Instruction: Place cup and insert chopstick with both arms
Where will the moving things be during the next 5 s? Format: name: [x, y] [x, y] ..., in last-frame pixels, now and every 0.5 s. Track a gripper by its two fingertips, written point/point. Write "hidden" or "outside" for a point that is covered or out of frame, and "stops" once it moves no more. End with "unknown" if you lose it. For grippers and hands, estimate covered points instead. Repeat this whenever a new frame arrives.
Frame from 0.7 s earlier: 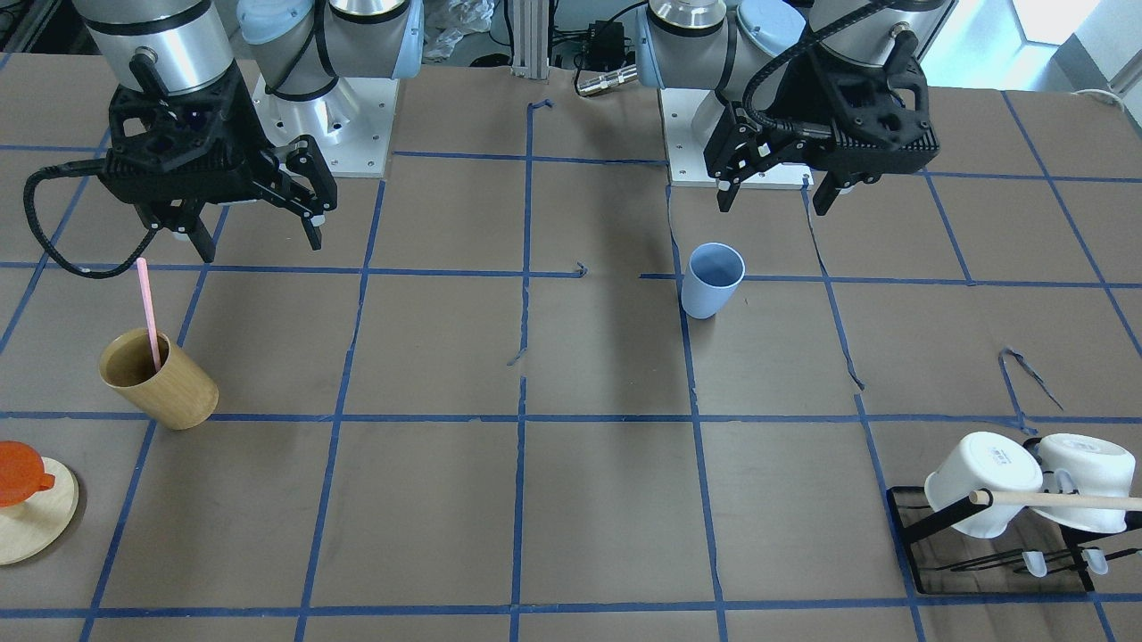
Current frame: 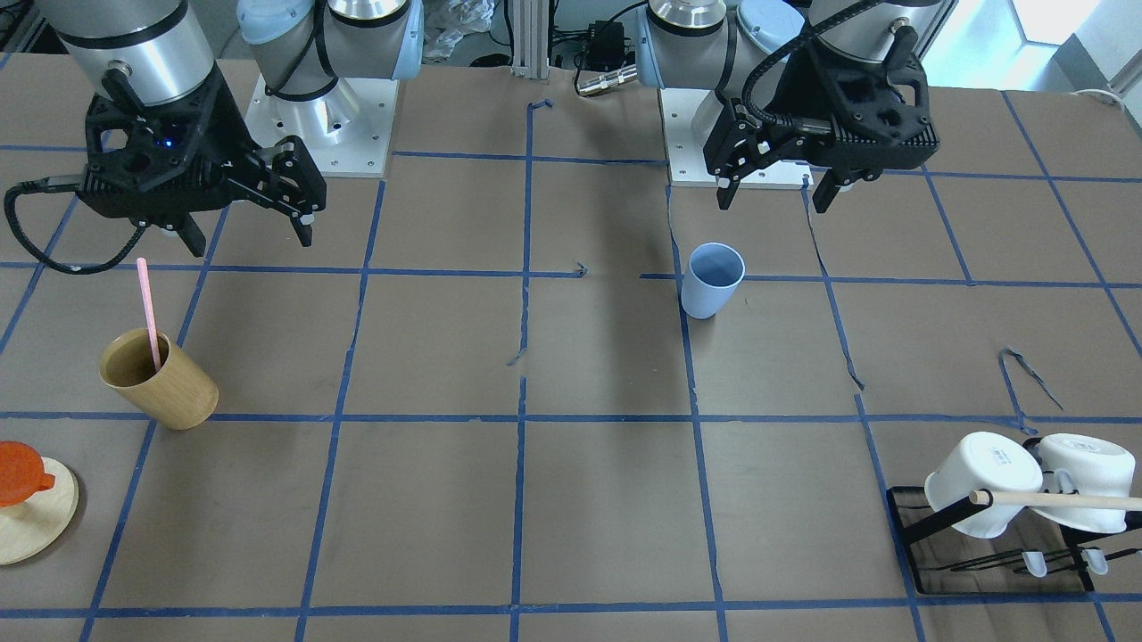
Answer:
light blue cup: [712, 280] [712, 280] [712, 280] [712, 280] [712, 280] [711, 280] [708, 282] [699, 296] [645, 325] [559, 341] [531, 345]
pink chopstick: [152, 335] [152, 335] [152, 335] [152, 335] [152, 335] [152, 335] [152, 335] [152, 335] [151, 337] [153, 339] [133, 319]
robot's left gripper: [809, 204]/[722, 202] [808, 203]/[721, 201] [807, 203]/[721, 202] [797, 209]/[713, 208] [748, 241]/[680, 243] [720, 258]/[662, 260] [700, 271]/[670, 272] [688, 284]/[684, 284] [627, 310]/[624, 310] [524, 323]/[520, 323] [506, 336]/[500, 336]
robot's right gripper: [305, 239]/[208, 247] [283, 238]/[186, 242] [221, 242]/[128, 237] [198, 250]/[116, 239] [187, 272]/[112, 263] [180, 275]/[113, 265] [183, 282]/[129, 275] [177, 288]/[124, 282] [166, 289]/[136, 286] [150, 289]/[143, 288] [136, 281]/[129, 281]

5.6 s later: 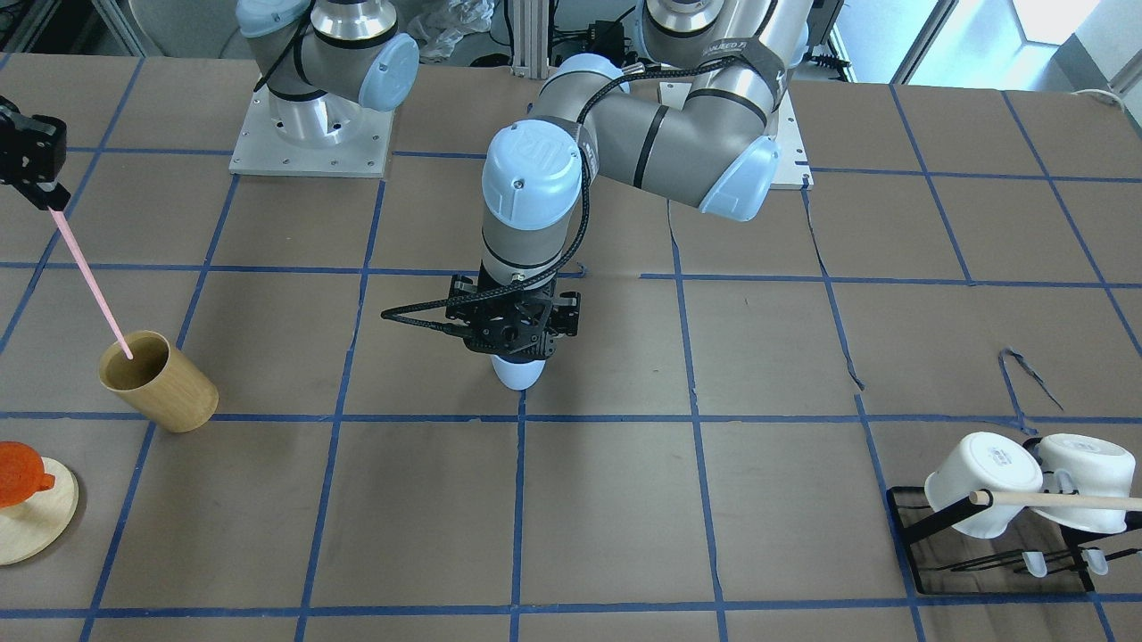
pink chopstick: [91, 282] [195, 276] [300, 270] [393, 269] [436, 285] [478, 302] [517, 317] [507, 317] [497, 317] stops
robot's left gripper: [547, 335]/[480, 327] [614, 257]/[537, 254] [727, 206]/[644, 204] [786, 210]/[700, 203] [786, 214]/[700, 206] [785, 214]/[699, 207] [786, 213]/[700, 205] [790, 208]/[703, 201] stops
robot's right gripper: [62, 203]/[53, 203] [93, 181]/[83, 181] [248, 185]/[239, 186] [394, 195]/[385, 196] [495, 214]/[488, 215] [504, 237]/[497, 238] [509, 260]/[501, 261] [510, 264]/[476, 266] [420, 290]/[366, 294] [281, 240]/[198, 259] [293, 178]/[195, 188]

